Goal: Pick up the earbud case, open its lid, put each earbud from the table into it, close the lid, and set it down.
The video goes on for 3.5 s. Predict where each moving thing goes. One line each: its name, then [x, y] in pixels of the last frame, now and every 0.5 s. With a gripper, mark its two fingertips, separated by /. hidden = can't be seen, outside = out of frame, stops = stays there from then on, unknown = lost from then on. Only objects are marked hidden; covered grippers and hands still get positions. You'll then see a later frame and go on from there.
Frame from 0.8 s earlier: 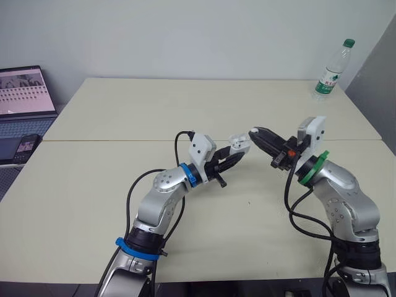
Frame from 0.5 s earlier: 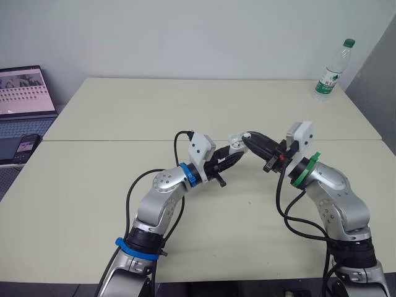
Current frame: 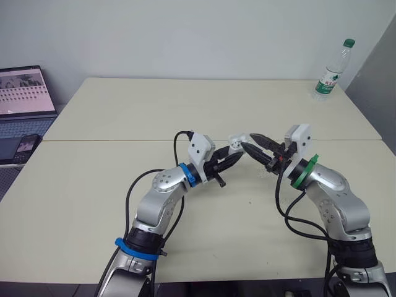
white earbud case: [239, 144] [238, 154] [243, 164] [248, 174] [245, 180] [241, 185] [233, 181] [235, 182]
left gripper: [243, 152]/[235, 145] [243, 162]/[235, 155] [247, 171]/[239, 164] [251, 181]/[243, 172] [249, 186]/[242, 178] [244, 190]/[239, 183] [239, 185]/[222, 174] [203, 184]/[187, 166]
right gripper: [240, 143]/[249, 134] [259, 131]/[272, 119] [257, 142]/[265, 134] [255, 153]/[257, 150] [261, 166]/[262, 164] [269, 179]/[270, 177] [275, 183]/[276, 180] [283, 199]/[290, 189]

